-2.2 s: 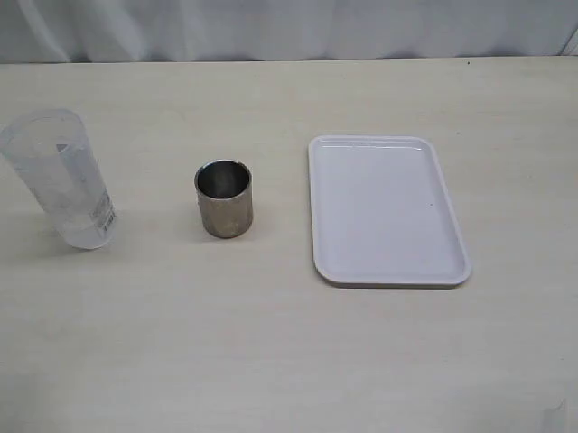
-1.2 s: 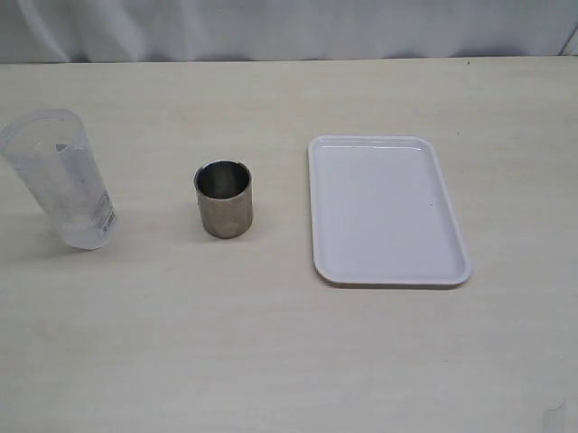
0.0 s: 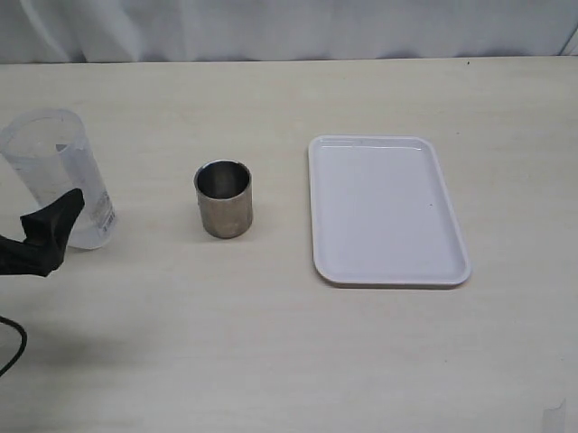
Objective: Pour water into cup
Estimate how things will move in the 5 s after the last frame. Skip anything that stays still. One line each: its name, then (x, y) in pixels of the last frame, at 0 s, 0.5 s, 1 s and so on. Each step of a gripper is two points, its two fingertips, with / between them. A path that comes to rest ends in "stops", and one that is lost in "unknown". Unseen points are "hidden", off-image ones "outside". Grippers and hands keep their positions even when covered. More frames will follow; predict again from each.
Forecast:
clear plastic container: (61, 179) (61, 179) (61, 179) (61, 179) (61, 179) (62, 179) (65, 181) (66, 181) (66, 181) (66, 181) (87, 165)
robot's left gripper: outside/(77, 191) (29, 171)/(108, 191) (43, 164)/(118, 181) (45, 163)/(120, 181) (56, 166)/(108, 178) (56, 166)/(108, 178) (63, 167)/(113, 181) (63, 167)/(113, 181) (63, 167)/(113, 181) (63, 167)/(113, 181) (86, 160)/(133, 179)
robot's right gripper: outside outside outside outside (410, 174)/(472, 120) (283, 202)/(314, 137) (239, 209)/(266, 151) (222, 210)/(250, 162) (184, 222)/(209, 171) (185, 214)/(205, 174) (185, 227)/(199, 183)

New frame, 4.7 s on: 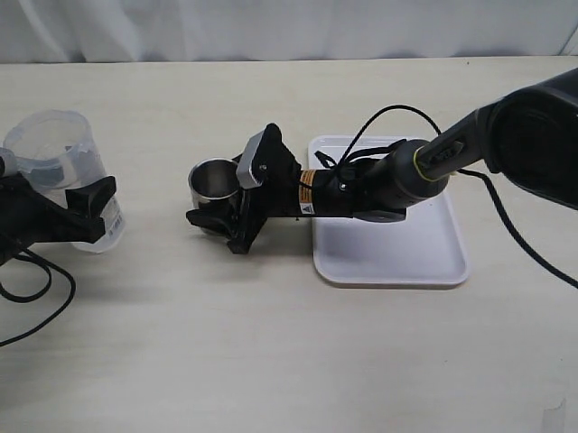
clear plastic container: (66, 181) (101, 154) (141, 118) (154, 106) (161, 109) (169, 114) (173, 124) (173, 129) (173, 129) (170, 125) (168, 119)
steel cup: (218, 197) (221, 199) (219, 206) (215, 202) (214, 202) (214, 203) (217, 204) (209, 209) stops
robot's left gripper: (63, 167)/(114, 181) (98, 140)/(144, 160) (145, 99)/(186, 132) (150, 86)/(187, 130) (163, 83)/(195, 134) (167, 81)/(194, 136) (171, 82)/(190, 138) (173, 84)/(187, 141) (174, 87)/(183, 142) (175, 86)/(179, 139) (173, 80)/(175, 132)
robot's right gripper: (185, 216)/(204, 176) (189, 218)/(205, 177) (189, 233)/(200, 190) (182, 228)/(192, 184) (181, 226)/(192, 182) (182, 229)/(192, 184) (186, 229)/(198, 185) (180, 234)/(191, 189) stops

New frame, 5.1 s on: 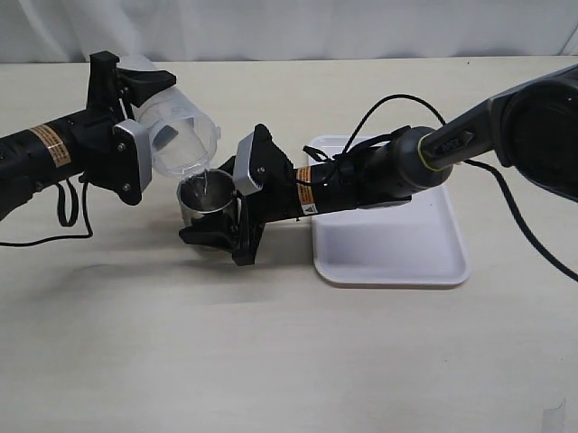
clear plastic container: (167, 118) (166, 112) (164, 102) (165, 95) (166, 95) (161, 86) (144, 59) (136, 77) (166, 112) (141, 100) (117, 88)
steel cup: (208, 209) (209, 213) (210, 214) (210, 214) (210, 214) (210, 212) (210, 207) (222, 181) (249, 156) stops
robot's left gripper: (174, 77)/(176, 129) (174, 73)/(176, 123) (173, 64)/(173, 113) (174, 58)/(173, 105) (175, 57)/(173, 103) (169, 59)/(189, 117) (142, 47)/(185, 82) (140, 70)/(181, 88) (172, 99)/(205, 119) (114, 83)/(158, 91) (109, 84)/(153, 91)
robot's right gripper: (178, 235)/(189, 190) (179, 238)/(191, 193) (179, 238)/(191, 193) (180, 238)/(191, 193) (180, 238)/(191, 193) (179, 234)/(191, 189) (178, 230)/(191, 186) (191, 203)/(205, 160) (217, 176)/(233, 135) stops

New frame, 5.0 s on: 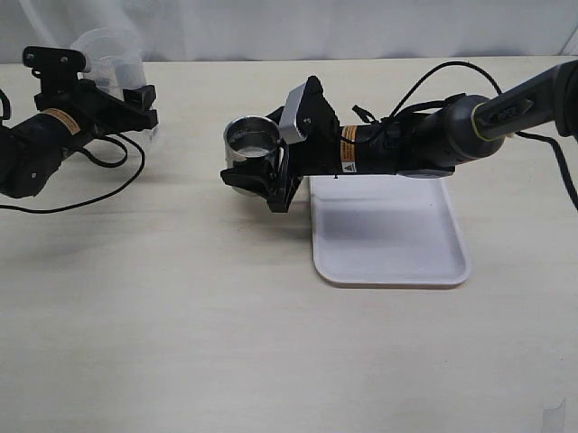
steel cup: (252, 155) (252, 155) (252, 155) (252, 154) (251, 148) (251, 148) (251, 148) (323, 127) (381, 138) (379, 162) (379, 163)
robot's left gripper: (109, 84)/(153, 91) (103, 91)/(159, 99) (96, 90)/(161, 105) (43, 76)/(121, 89) outside/(32, 44) outside outside outside stops
robot's right gripper: (220, 174)/(236, 134) (220, 174)/(236, 134) (220, 174)/(236, 134) (219, 171)/(235, 131) (218, 167)/(233, 126) (218, 167)/(233, 126) (218, 167)/(234, 126) (291, 139)/(309, 103) (346, 145)/(369, 113) (346, 170)/(369, 141) (345, 172)/(368, 143)

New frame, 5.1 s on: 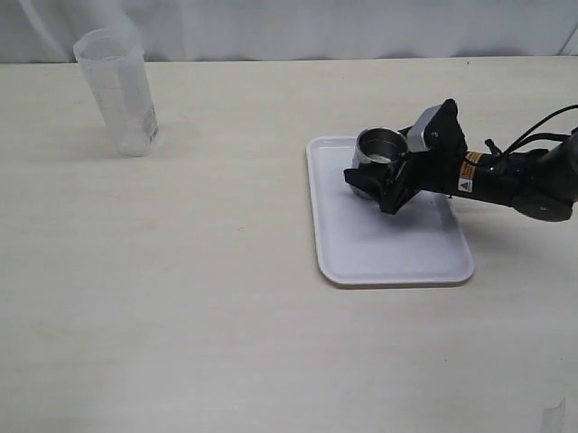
robot's right gripper: (344, 173)/(369, 142) (342, 168)/(376, 126) (345, 116)/(384, 76) outside outside outside stops

